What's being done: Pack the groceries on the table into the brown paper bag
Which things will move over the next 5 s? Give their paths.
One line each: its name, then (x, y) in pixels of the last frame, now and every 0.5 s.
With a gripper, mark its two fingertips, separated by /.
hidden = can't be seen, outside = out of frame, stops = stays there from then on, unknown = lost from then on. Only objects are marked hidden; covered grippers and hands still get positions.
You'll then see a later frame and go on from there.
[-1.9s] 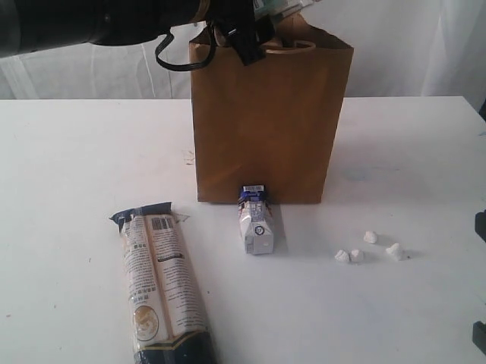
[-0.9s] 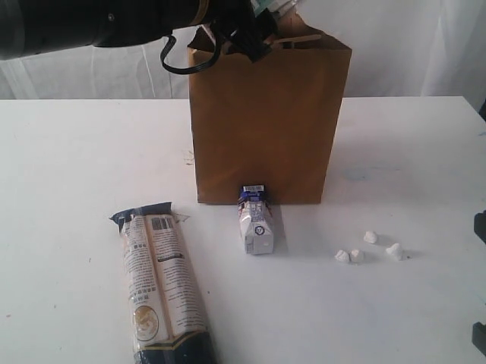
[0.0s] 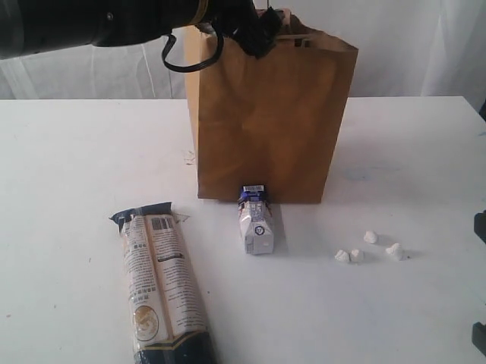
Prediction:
robot's left gripper: outside/(289, 11) outside outside outside outside outside outside outside outside outside outside
robot's right gripper: (478, 224)/(478, 224) (478, 224)/(478, 224) outside outside (343, 237)/(343, 237) (281, 212)/(287, 208) (266, 220)/(303, 203) (250, 215)/(286, 203) (239, 208)/(273, 197) (235, 216)/(269, 206) (226, 203)/(259, 194)

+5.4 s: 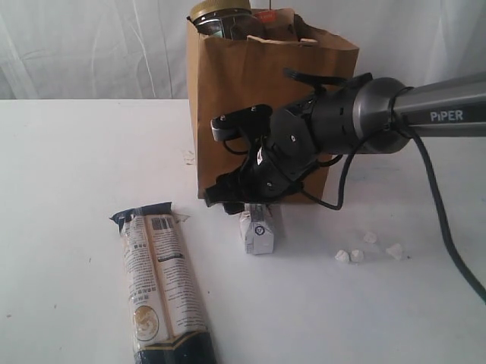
small white and blue milk carton: (256, 220) (260, 221) (256, 236) (214, 167) (169, 45) hidden (273, 18) (276, 36) hidden hidden hidden
robot's right gripper: (226, 207)/(266, 194) (239, 213)/(275, 206) (239, 207)/(270, 200) (168, 205)/(202, 200) outside outside outside (264, 31)/(295, 23) (270, 38)/(308, 27) outside outside

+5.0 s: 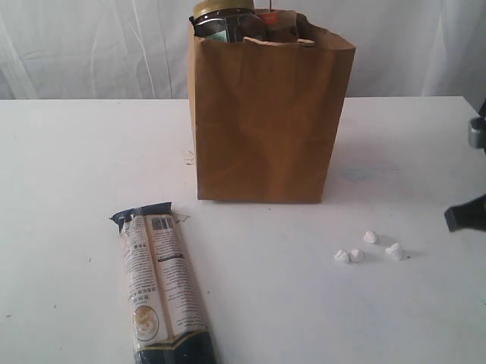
small white candy: (395, 251) (395, 251) (395, 251) (395, 251) (395, 251) (393, 250) hidden hidden (335, 91) hidden (308, 10)
robot's right gripper: outside (429, 262)/(429, 262) (412, 214)/(414, 214) (378, 233)/(406, 231) (380, 212)/(400, 210) (377, 252)/(396, 251) (382, 257)/(393, 256) (362, 210)/(370, 212) (339, 24)/(345, 28) outside (312, 7)/(316, 10)

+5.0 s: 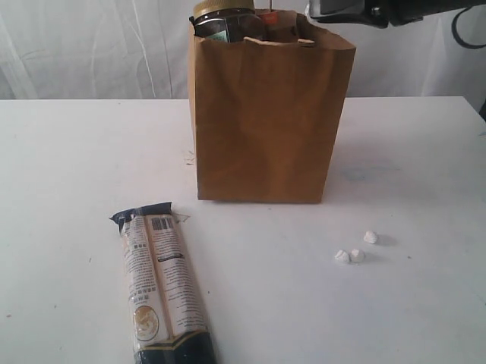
small white candy: (308, 10) (308, 24) (299, 22) hidden hidden hidden hidden hidden hidden hidden hidden
robot's right gripper: (312, 7)/(316, 10) (310, 24)/(318, 26) outside outside (385, 162)/(387, 162) (362, 228)/(380, 224) (362, 238)/(381, 227) (367, 224)/(390, 214) (364, 238)/(387, 229) (367, 241)/(376, 237) (374, 236)/(381, 235)

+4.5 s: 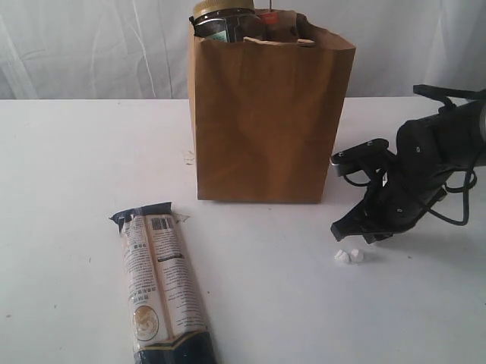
robot's right gripper: (367, 241)/(376, 237) (374, 236)/(381, 235) (417, 19)/(424, 19) outside outside (275, 6)/(280, 7) (274, 7)/(286, 9) outside (419, 20)/(419, 20) (407, 185)/(407, 185) (351, 256)/(367, 249)

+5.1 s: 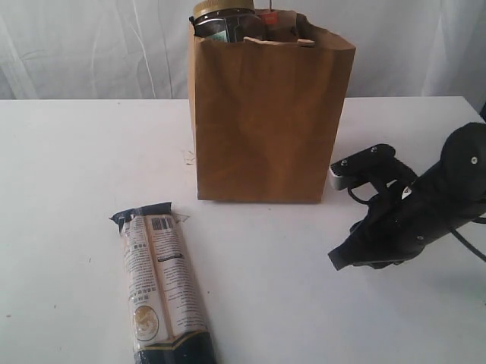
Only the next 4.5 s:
small white candy: hidden hidden (358, 259) (361, 274) hidden hidden hidden hidden hidden hidden
robot's right gripper: (349, 260)/(366, 253) (345, 258)/(361, 251) (347, 255)/(363, 249) (355, 259)/(360, 257) (323, 84)/(328, 84) outside outside/(289, 1) (285, 10)/(302, 8) (458, 3)/outside (438, 203)/(460, 196)

